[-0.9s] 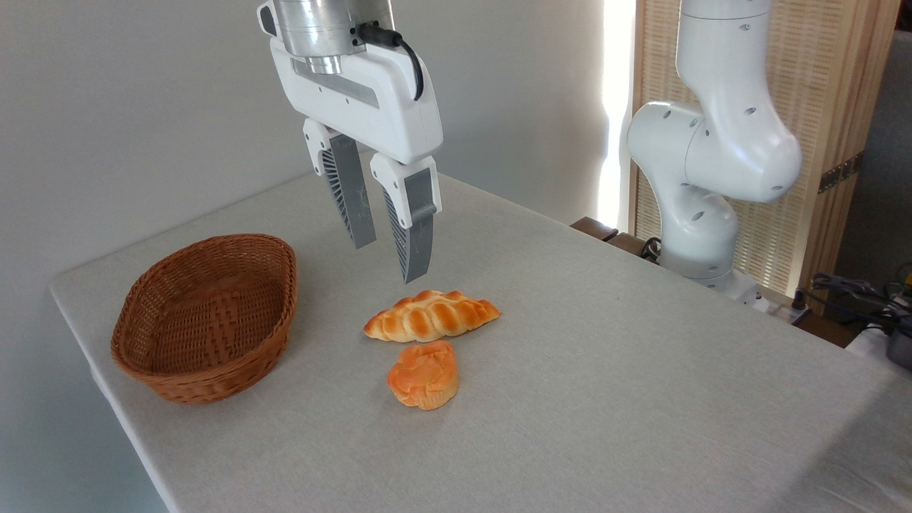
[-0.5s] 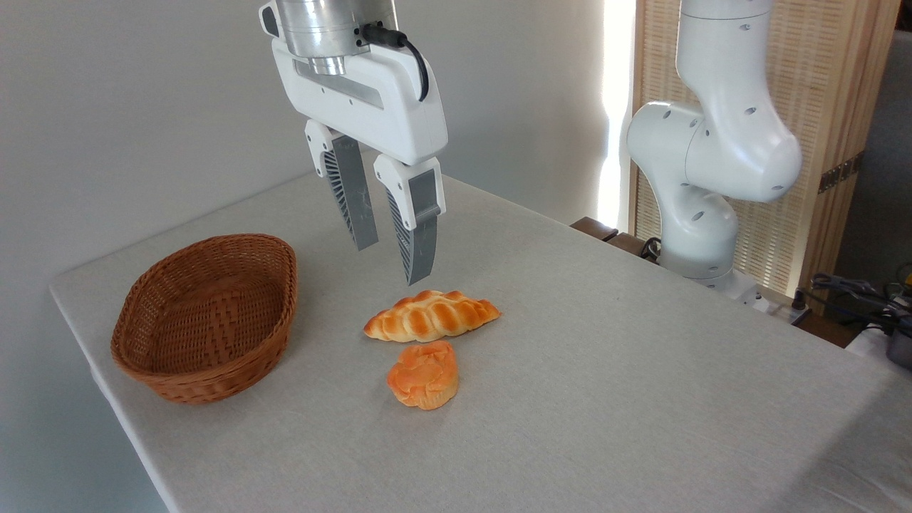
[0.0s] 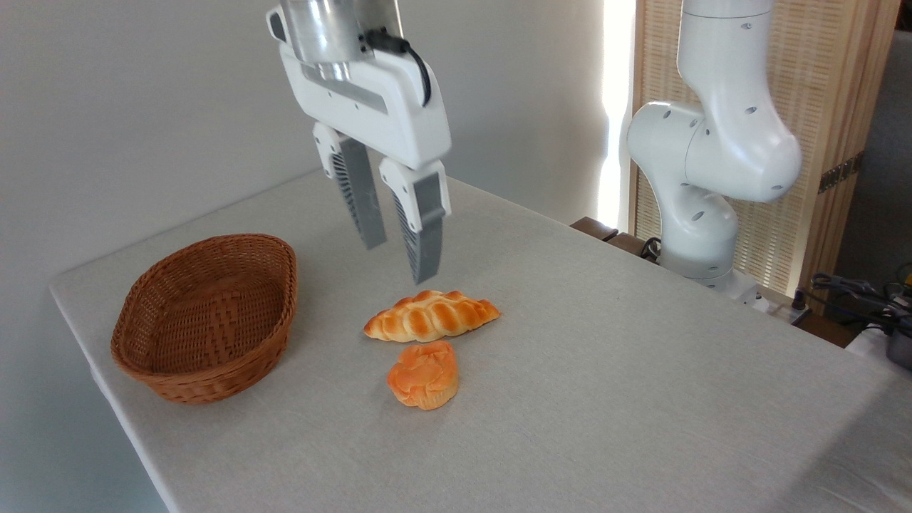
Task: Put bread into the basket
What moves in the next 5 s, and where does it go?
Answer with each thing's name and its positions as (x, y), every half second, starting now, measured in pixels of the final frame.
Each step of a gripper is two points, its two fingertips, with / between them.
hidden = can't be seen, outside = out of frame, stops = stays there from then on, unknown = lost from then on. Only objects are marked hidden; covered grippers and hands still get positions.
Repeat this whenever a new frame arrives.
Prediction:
round orange bread bun: (423, 375) (423, 375) (423, 375) (423, 375) (423, 376) (423, 375) (423, 373) (413, 363) (321, 291) (241, 314) (195, 338)
white robot gripper with gray fingers: (376, 247)/(426, 281) (400, 305)/(445, 341) (402, 322)/(439, 358) (403, 339)/(433, 375) (403, 342)/(435, 378) (409, 353)/(435, 376) (410, 355)/(433, 376) (406, 346)/(419, 361) (315, 271)/(329, 284) (237, 294)/(250, 309) (188, 307)/(207, 333)

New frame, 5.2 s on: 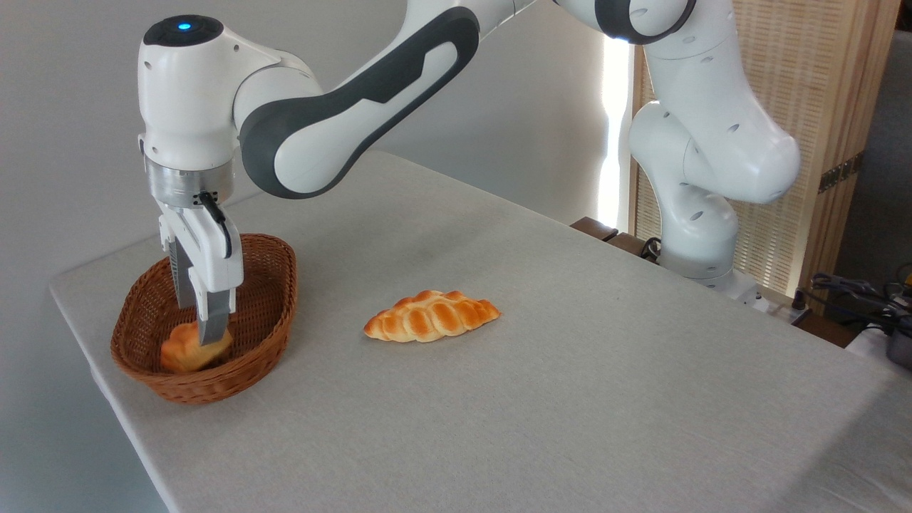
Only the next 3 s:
white robot gripper with gray fingers: (187, 306)/(211, 342) (184, 292)/(212, 335) (241, 261)/(279, 301) (293, 242)/(336, 280) (325, 230)/(370, 266) stops

